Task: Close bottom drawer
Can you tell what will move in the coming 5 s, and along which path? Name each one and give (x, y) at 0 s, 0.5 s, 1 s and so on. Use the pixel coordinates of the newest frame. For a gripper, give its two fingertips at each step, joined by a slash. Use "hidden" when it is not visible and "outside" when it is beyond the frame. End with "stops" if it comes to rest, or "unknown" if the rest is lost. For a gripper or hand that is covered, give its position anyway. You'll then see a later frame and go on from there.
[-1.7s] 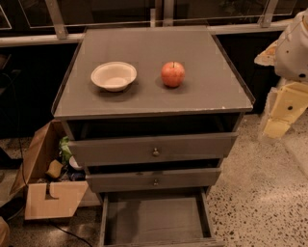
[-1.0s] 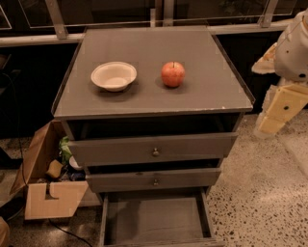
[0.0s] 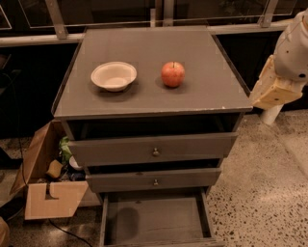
robot gripper with yellow fingers: (250, 100)/(254, 105) (246, 122)/(250, 127) (242, 145)/(245, 150) (237, 168)/(240, 174) (226, 199)/(228, 204) (211, 234)/(214, 237) outside outside outside outside outside

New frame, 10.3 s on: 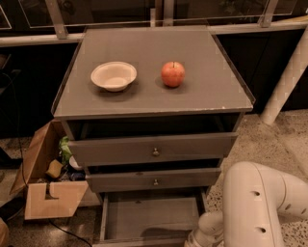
gray wooden drawer: (157, 219) (157, 218) (157, 216) (157, 214) (157, 214) (156, 211) (156, 207) (155, 204) (155, 203) (155, 200) (155, 197)
robot gripper with yellow fingers: outside (182, 244)/(184, 245) (180, 239)/(182, 244) (178, 236)/(180, 241) (178, 239)/(179, 243) (174, 232)/(175, 236) (171, 224)/(173, 229) (169, 220)/(170, 225) (169, 222)/(170, 227) (168, 213)/(170, 217) (168, 207)/(169, 211)

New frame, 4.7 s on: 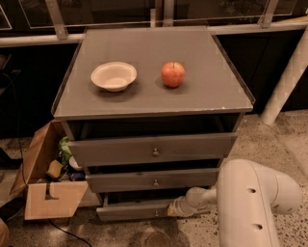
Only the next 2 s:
gray wooden drawer: (155, 199) (155, 196) (155, 194) stops
robot gripper with yellow fingers: (168, 210)/(169, 214) (168, 206)/(169, 210) (168, 202)/(169, 206) (171, 201)/(172, 205) (179, 209)/(180, 213)

